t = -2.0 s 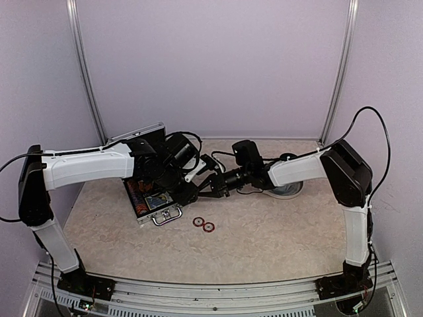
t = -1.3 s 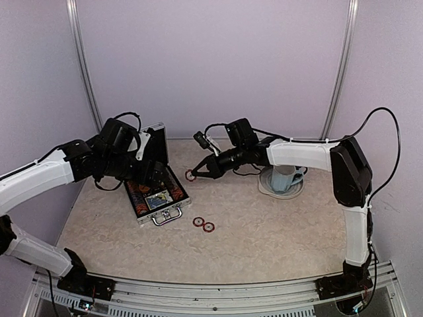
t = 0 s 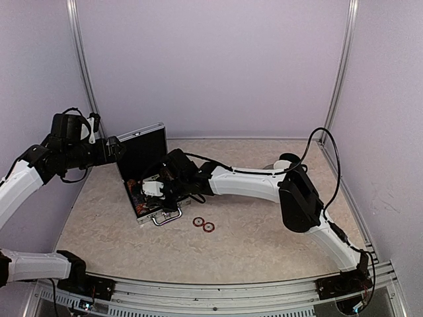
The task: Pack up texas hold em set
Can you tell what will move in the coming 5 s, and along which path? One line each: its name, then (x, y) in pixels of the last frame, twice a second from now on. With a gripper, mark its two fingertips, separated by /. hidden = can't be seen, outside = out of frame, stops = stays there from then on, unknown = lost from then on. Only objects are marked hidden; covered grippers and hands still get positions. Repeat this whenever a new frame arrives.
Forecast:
robot's left gripper: (102, 154)/(125, 148) (102, 154)/(125, 148) (102, 154)/(125, 149) (102, 154)/(125, 149) (103, 154)/(126, 149) (105, 156)/(127, 152) (108, 161)/(131, 156) (100, 169)/(123, 159) (107, 158)/(127, 150) (113, 154)/(124, 151) (118, 151)/(122, 150)
robot's right gripper: (148, 206)/(148, 206) (146, 210)/(146, 209) (145, 210)/(145, 210) (145, 213)/(144, 210) (146, 215)/(145, 210) (157, 210)/(158, 197) (186, 184)/(196, 168) (187, 183)/(200, 173) (181, 185)/(193, 179) (184, 189)/(195, 183) (188, 194)/(199, 188)

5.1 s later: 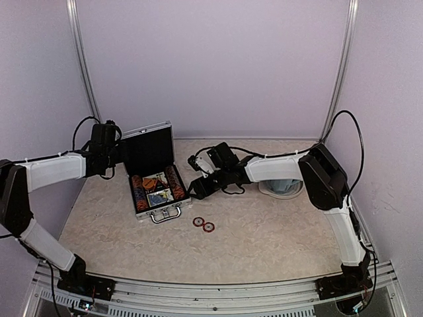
aluminum poker case: (155, 172) (165, 172) (172, 172) stops
robot's left gripper: (120, 151)/(123, 150) (133, 147)/(135, 146) (141, 146)/(142, 146) (144, 144)/(146, 144) (143, 144)/(157, 140) (136, 151)/(160, 146) (156, 174)/(180, 175) (195, 210)/(213, 221) (209, 219)/(223, 230) (209, 224)/(220, 234) (205, 226)/(216, 236)
robot's right gripper: (189, 194)/(200, 188) (194, 192)/(205, 186) (200, 190)/(211, 186) (205, 187)/(216, 182) (206, 186)/(217, 182) (206, 187)/(217, 182) (217, 185)/(230, 179) (238, 184)/(251, 179) (246, 189)/(260, 184) stops

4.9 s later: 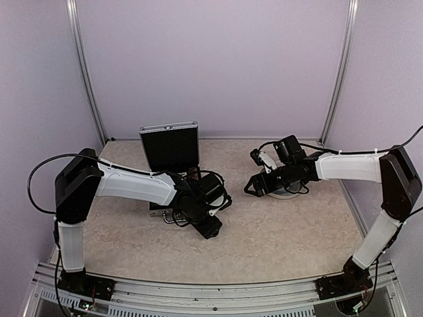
robot's right gripper: (246, 190)/(259, 185) (245, 190)/(259, 185) (245, 190)/(259, 185) (245, 191)/(259, 185) (245, 191)/(260, 186) (247, 193)/(261, 188) (247, 193)/(262, 188) (247, 193)/(262, 188) (247, 194)/(262, 188) (247, 195)/(262, 190) (249, 198)/(264, 192)

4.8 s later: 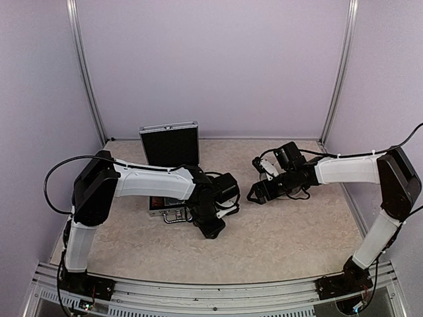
robot's left gripper: (208, 231)/(214, 239) (195, 238)/(202, 245) (181, 246)/(189, 255) (179, 247)/(188, 258) (181, 248)/(189, 257) (182, 247)/(188, 256) (186, 245)/(193, 253) (188, 242)/(197, 252) (190, 240)/(198, 251) (186, 243)/(194, 252) (179, 246)/(188, 257)

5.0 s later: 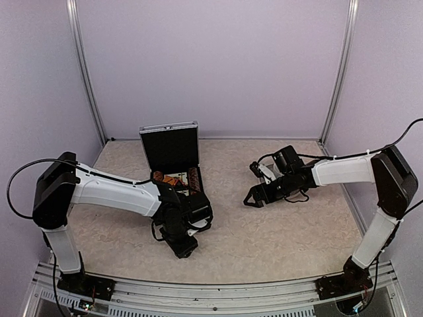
robot's left gripper: (179, 246)/(188, 256) (178, 247)/(187, 257) (178, 248)/(186, 258) (178, 248)/(185, 257) (182, 245)/(189, 254) (189, 242)/(197, 250) (196, 237)/(204, 245) (204, 225)/(212, 233) (202, 228)/(213, 238) (205, 239)/(216, 250) (208, 241)/(217, 252)
robot's right gripper: (245, 203)/(259, 198) (244, 203)/(259, 198) (244, 203)/(259, 198) (244, 204)/(258, 199) (244, 204)/(258, 199) (244, 204)/(258, 200) (230, 213)/(239, 211) (221, 220)/(227, 222) (225, 218)/(232, 219) (240, 204)/(248, 205) (241, 206)/(249, 206)

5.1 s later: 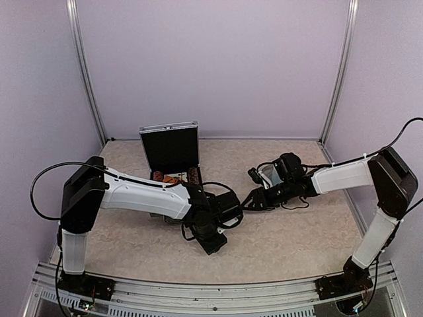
robot's left gripper: (208, 241)/(217, 252) (194, 247)/(202, 256) (183, 250)/(194, 262) (184, 251)/(192, 261) (185, 251)/(192, 260) (189, 248)/(195, 256) (192, 240)/(200, 248) (195, 236)/(203, 244) (191, 219)/(207, 233) (189, 214)/(206, 226) (199, 213)/(215, 225)
robot's right gripper: (242, 207)/(249, 207) (242, 207)/(250, 207) (242, 205)/(249, 205) (242, 205)/(249, 205) (242, 205)/(249, 205) (242, 205)/(249, 205) (240, 208)/(247, 208) (234, 214)/(241, 214) (234, 212)/(243, 212) stops

